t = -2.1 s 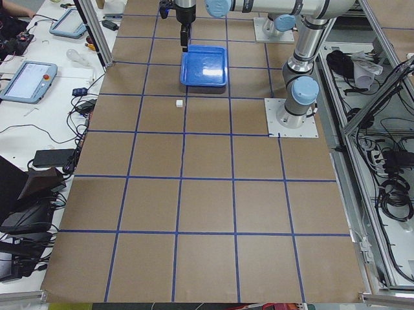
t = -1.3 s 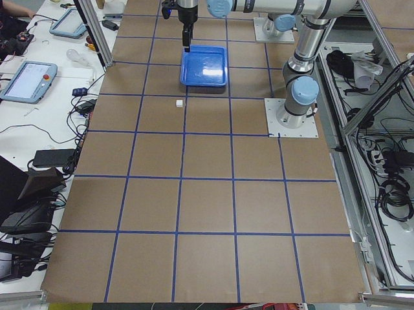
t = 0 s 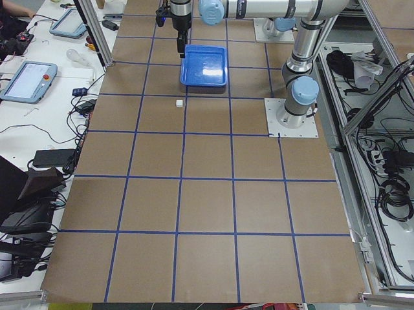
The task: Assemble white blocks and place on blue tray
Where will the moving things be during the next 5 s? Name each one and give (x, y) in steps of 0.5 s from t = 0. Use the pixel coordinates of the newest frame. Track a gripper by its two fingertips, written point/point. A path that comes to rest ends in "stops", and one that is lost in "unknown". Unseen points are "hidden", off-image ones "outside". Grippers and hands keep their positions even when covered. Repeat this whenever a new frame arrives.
small white block: (179, 103) (179, 103) (179, 103) (179, 103) (179, 103) (179, 103) (179, 100) (183, 88) (191, 68) (196, 65) (201, 65)
robot's left gripper: (182, 60)/(185, 47) (168, 78)/(171, 65) (167, 95)/(170, 82) (174, 105)/(176, 93) (178, 111)/(179, 99) (179, 109)/(181, 98) (180, 105)/(180, 101) (181, 95)/(182, 90) (192, 71)/(192, 67) (198, 66)/(197, 62) (201, 68)/(200, 64)
robot's right gripper: outside outside outside outside outside outside (197, 7)/(184, 5) (192, 20)/(180, 18) (193, 25)/(180, 24) (192, 27)/(182, 26) (190, 28)/(184, 28)

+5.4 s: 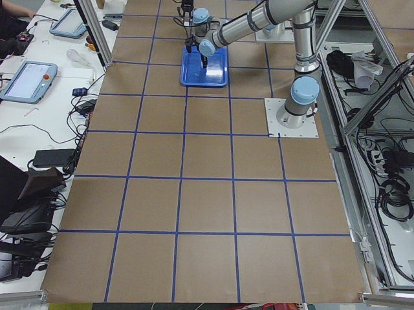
robot's right gripper: (189, 27)/(184, 26) (189, 23)/(184, 22) (194, 24)/(189, 24) (199, 32)/(194, 33) (205, 46)/(199, 46) (207, 53)/(201, 53) (206, 59)/(200, 59) (206, 61)/(200, 61) stops

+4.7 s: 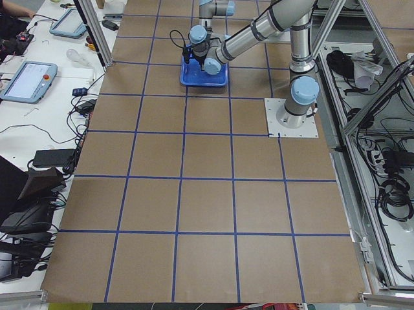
robot's left gripper: (203, 69)/(203, 69) (203, 69)/(203, 68) (203, 68)/(203, 68) (204, 68)/(204, 68) (204, 68)/(204, 68) (198, 65)/(198, 65) (188, 58)/(188, 58) (184, 55)/(184, 54) (184, 57)/(185, 46) (186, 58)/(187, 45) (187, 58)/(188, 45)
robot's right gripper: (207, 63)/(202, 63) (211, 62)/(200, 62) (210, 58)/(196, 58) (204, 41)/(189, 40) (201, 15)/(186, 14) outside outside outside outside outside outside

